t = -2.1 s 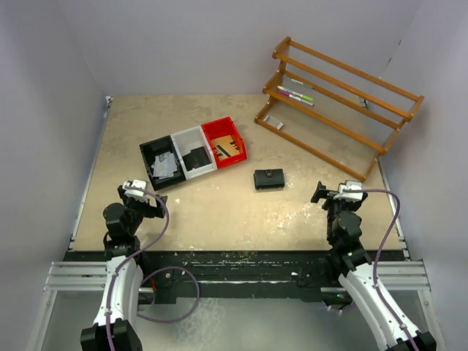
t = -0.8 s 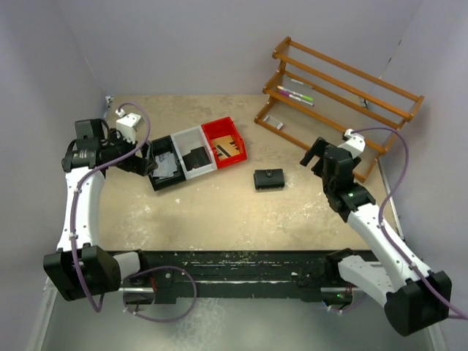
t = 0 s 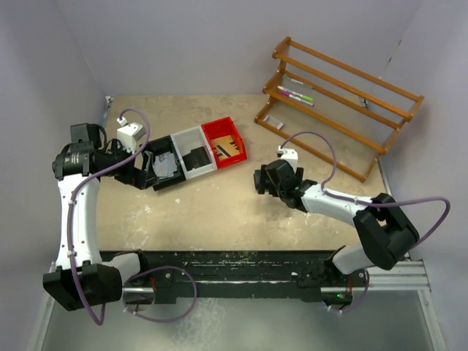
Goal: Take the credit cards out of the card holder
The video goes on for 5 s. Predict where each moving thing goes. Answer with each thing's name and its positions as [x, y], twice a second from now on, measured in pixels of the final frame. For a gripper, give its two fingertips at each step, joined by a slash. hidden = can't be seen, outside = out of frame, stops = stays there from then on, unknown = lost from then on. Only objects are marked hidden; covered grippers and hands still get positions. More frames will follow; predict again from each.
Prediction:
black card holder: [269, 179] [269, 180] [269, 181] [263, 190] [267, 186] [270, 182] [269, 191] hidden hidden [237, 222] [231, 210]
black, white and red three-bin tray: [194, 153] [194, 153] [194, 153] [194, 153] [194, 153] [194, 153] [194, 153] [194, 153] [200, 152] [208, 158] [208, 159]
robot's left gripper: [138, 171]/[158, 180] [140, 170]/[160, 182] [140, 168]/[160, 181] [140, 168]/[160, 181] [141, 168]/[160, 182] [141, 167]/[160, 180] [150, 162]/[169, 168] [167, 155]/[184, 158] [181, 159]/[189, 162] [188, 168]/[196, 171] [184, 168]/[201, 175]
robot's right gripper: [263, 185]/[287, 186] [255, 158]/[276, 169] [261, 171]/[279, 186] [248, 187]/[269, 194] [251, 183]/[274, 192] [257, 177]/[277, 186] [261, 189]/[279, 192] [229, 228]/[246, 224] [226, 232]/[243, 229] [228, 237]/[244, 232] [228, 229]/[244, 222]

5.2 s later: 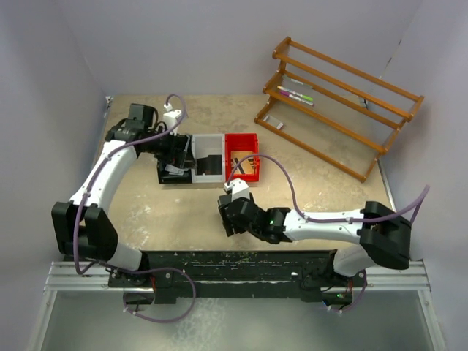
black card holder: [230, 206] [205, 186] [193, 182] [192, 182] [197, 180] [198, 180] [199, 174] [196, 170] [197, 171] [198, 171] [200, 165]
robot's left gripper: [180, 159]/[197, 166] [196, 165]/[206, 168] [195, 163]/[200, 164] [194, 162]/[196, 163] [197, 167]/[198, 167] [196, 167]/[196, 169] [177, 151]/[190, 159] [180, 161]/[192, 168] [184, 166]/[190, 170] [186, 169]/[193, 174] [188, 174]/[189, 174]
robot's right gripper: [224, 223]/[240, 215] [198, 198]/[215, 188] [187, 187]/[203, 176] [186, 187]/[203, 175] [197, 183]/[208, 173] [195, 186]/[196, 182] [202, 174]/[206, 173] [193, 176]/[199, 174] [195, 179]/[201, 177] [195, 177]/[202, 175] [198, 176]/[204, 175]

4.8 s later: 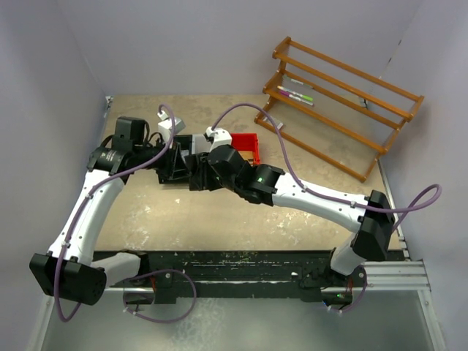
black card holder: [198, 172] [202, 159] [201, 162] [200, 165] [200, 168] [202, 167] [204, 166] [203, 168] [201, 170] [180, 177] [186, 183]
robot's left gripper: [190, 172]/[191, 173] [183, 178]/[183, 178] [181, 172]/[197, 183] [188, 169]/[190, 171] [186, 169]/[186, 169] [181, 167]/[191, 174] [183, 167]/[188, 170] [189, 170]/[190, 171] [187, 168]/[187, 168] [182, 156]/[182, 156] [185, 160]/[185, 160]
robot's right gripper: [195, 177]/[202, 175] [200, 165]/[207, 164] [203, 166]/[209, 165] [198, 170]/[204, 169] [199, 173]/[204, 172] [201, 174]/[205, 173] [203, 175]/[207, 174] [201, 174]/[205, 173] [199, 172]/[208, 171] [208, 172]/[220, 170] [192, 195]/[207, 176]

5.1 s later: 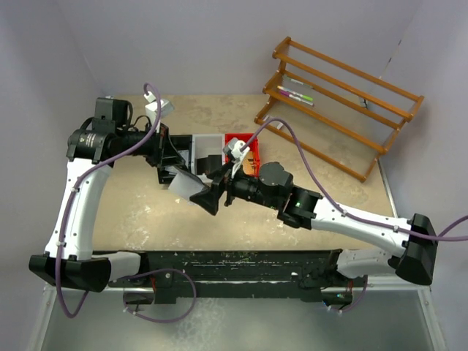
black card holder: [187, 184] [193, 189] [190, 192] [198, 202] [199, 200] [207, 188] [210, 179] [211, 175] [211, 172] stops
robot's left gripper: [185, 160]/[185, 160] [187, 162]/[187, 162] [185, 161]/[190, 166] [178, 162]/[186, 186] [184, 174]/[187, 188] [193, 182]/[193, 182] [197, 171]/[197, 171] [196, 168]/[196, 168] stops
robot's right gripper: [191, 195]/[206, 175] [188, 180]/[200, 168] [188, 178]/[188, 178] [203, 180]/[203, 180] [198, 184]/[198, 184] [196, 184]/[195, 174] [228, 211]/[223, 193] [226, 207]/[223, 197] [228, 197]/[227, 191] [223, 186]/[224, 174] [218, 181]/[218, 171]

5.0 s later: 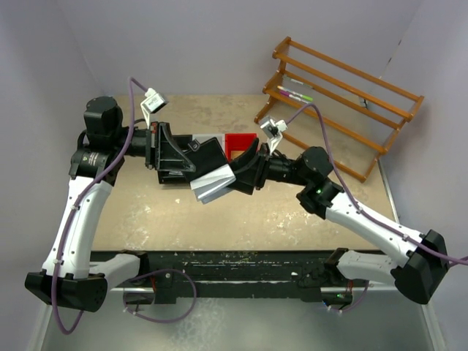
black card holder: [210, 170] [209, 178] [209, 190] [205, 189] [201, 188] [197, 181] [193, 165] [191, 155] [188, 153] [188, 155] [190, 161]
silver credit card: hidden [203, 168] [200, 181] [194, 181] [190, 180] [188, 173] [185, 158] [183, 149] [181, 147] [181, 149] [183, 156]
robot's left gripper: [196, 165]/[196, 165] [197, 163]/[197, 165] [190, 154]/[193, 166] [189, 172]/[193, 184] [194, 184]/[194, 185] [192, 175]/[192, 176] [185, 158]/[186, 158] [187, 151]/[188, 151] [186, 148]/[186, 148] [186, 152]/[186, 152] [187, 155]/[187, 155]
robot's right gripper: [218, 181]/[218, 171] [212, 173]/[212, 172] [210, 186]/[210, 186] [201, 182]/[201, 182] [200, 185]/[200, 185] [206, 164]/[212, 158] [202, 167]/[208, 164] [189, 167]/[191, 167] [186, 164]/[187, 165] [189, 167]/[189, 167] [194, 165]/[194, 165]

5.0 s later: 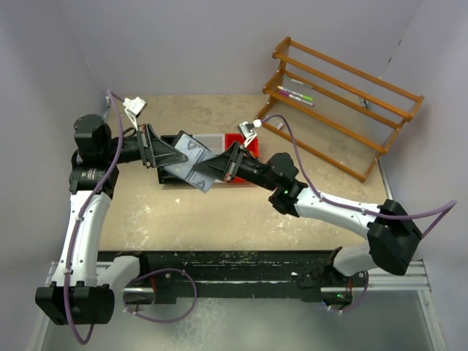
black card holder: [190, 161] [189, 157] [189, 157] [190, 160] [190, 160] [192, 164] [192, 164] [193, 164] [192, 157] [194, 155] [184, 133]
silver credit card: [183, 156] [182, 153] [183, 153] [184, 155] [184, 155] [188, 159] [189, 160] [190, 161] [190, 154] [195, 156] [214, 163]
robot's left gripper: [187, 155]/[187, 155] [186, 152]/[187, 152] [186, 154]/[187, 154] [187, 155]/[187, 155] [186, 154]/[186, 154] [188, 158]/[188, 158] [188, 157]/[188, 157] [188, 158]/[188, 158] [188, 151]/[188, 151] [188, 149]/[188, 149] [178, 129]/[178, 129]
robot's right gripper: [194, 165]/[194, 165] [191, 160]/[192, 161] [190, 160]/[190, 160] [195, 163]/[195, 163] [194, 163]/[194, 163] [200, 168]/[200, 168] [201, 168]/[201, 168] [199, 171]/[199, 171] [196, 167]/[195, 167] [201, 166]/[201, 166] [217, 171]/[217, 171]

